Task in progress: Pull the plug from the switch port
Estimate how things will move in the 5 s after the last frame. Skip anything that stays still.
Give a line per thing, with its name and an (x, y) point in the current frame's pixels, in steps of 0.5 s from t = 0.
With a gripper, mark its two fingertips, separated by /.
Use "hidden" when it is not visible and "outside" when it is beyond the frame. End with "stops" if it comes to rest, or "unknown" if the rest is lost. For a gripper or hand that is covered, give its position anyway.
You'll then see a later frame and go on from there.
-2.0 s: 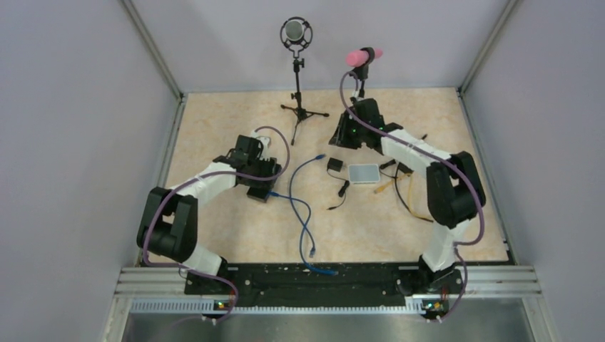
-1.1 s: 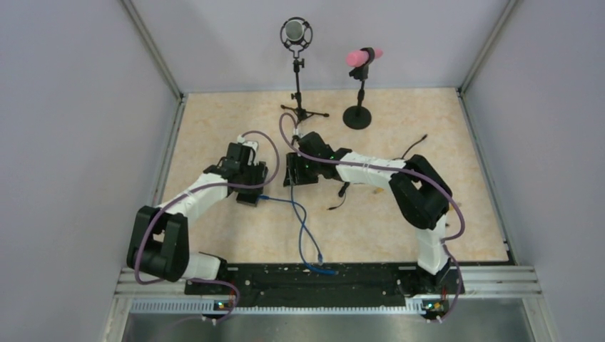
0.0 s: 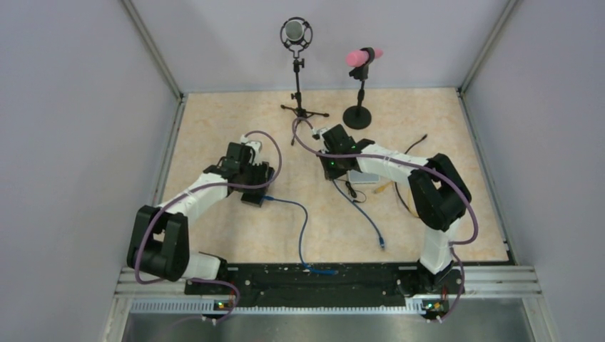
black network switch: (257, 186) (261, 188) (267, 187) (273, 185) stops
robot's left gripper: (247, 187)/(266, 189) (250, 189)/(269, 191) (259, 188)/(276, 191) (265, 185)/(281, 187) stops
robot's right gripper: (327, 177)/(328, 177) (317, 177)/(326, 173) (296, 183)/(305, 182) (288, 189)/(296, 189) (285, 194)/(292, 195) (284, 197)/(289, 199) (281, 192)/(285, 194) stops

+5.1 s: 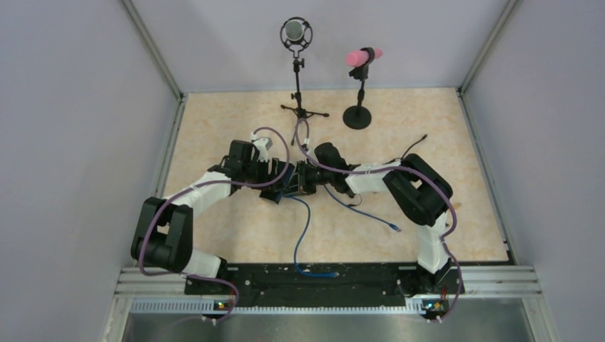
blue ethernet cable: (305, 230) (305, 230) (305, 230) (305, 230) (307, 230) (312, 209) (315, 194) (308, 197) (295, 207) (294, 209) (291, 210)
robot's left gripper: (267, 184)/(283, 185) (267, 184)/(283, 185) (267, 184)/(283, 185) (267, 184)/(283, 185) (257, 183)/(274, 183) (255, 185)/(272, 185) (254, 187)/(277, 187) (247, 172)/(271, 171) (229, 168)/(256, 165) (227, 171)/(253, 165) (219, 167)/(244, 157)
robot's right gripper: (282, 194)/(283, 195) (282, 194)/(283, 194) (282, 194)/(283, 194) (283, 194)/(284, 194) (284, 190)/(285, 190) (299, 168)/(300, 168) (303, 147)/(304, 148) (303, 156)/(305, 156) (298, 157)/(307, 157) (327, 137)/(342, 136) (407, 138)/(426, 146)

